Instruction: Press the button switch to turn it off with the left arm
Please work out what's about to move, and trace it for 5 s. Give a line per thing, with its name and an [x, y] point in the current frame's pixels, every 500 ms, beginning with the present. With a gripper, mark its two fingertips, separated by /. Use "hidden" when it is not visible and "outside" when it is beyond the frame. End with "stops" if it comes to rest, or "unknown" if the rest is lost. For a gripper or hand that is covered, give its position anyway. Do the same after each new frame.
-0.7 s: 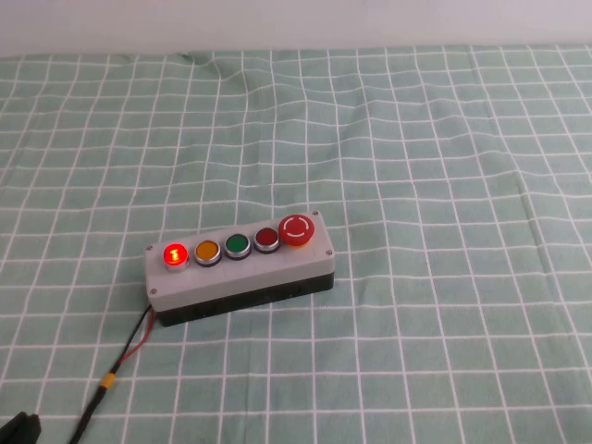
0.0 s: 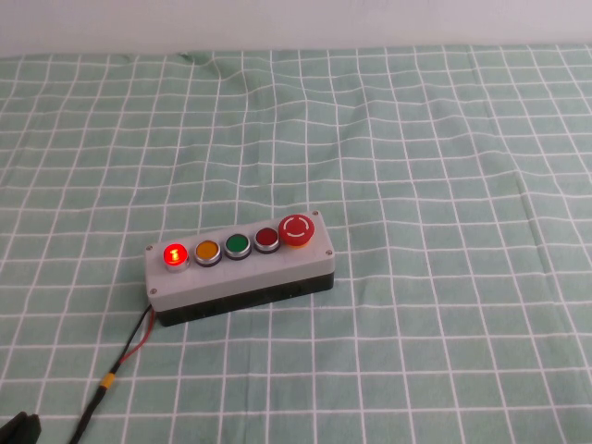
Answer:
robot's left gripper: [30, 427]/[30, 427] [11, 378]/[11, 378] outside outside outside outside [31, 115]/[31, 115] [133, 193]/[133, 193] [156, 222]/[156, 222] [169, 236]/[169, 236] [178, 246]/[178, 246]

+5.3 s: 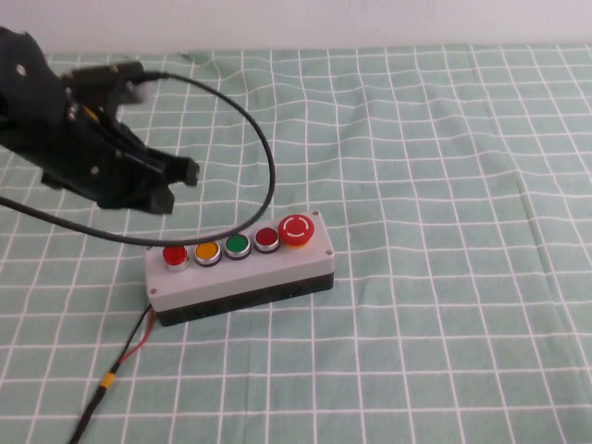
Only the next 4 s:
robot's left gripper: [168, 207]/[168, 207] [41, 61]/[41, 61] outside outside outside outside [17, 371]/[17, 371] [13, 388]/[13, 388] [18, 425]/[18, 425]

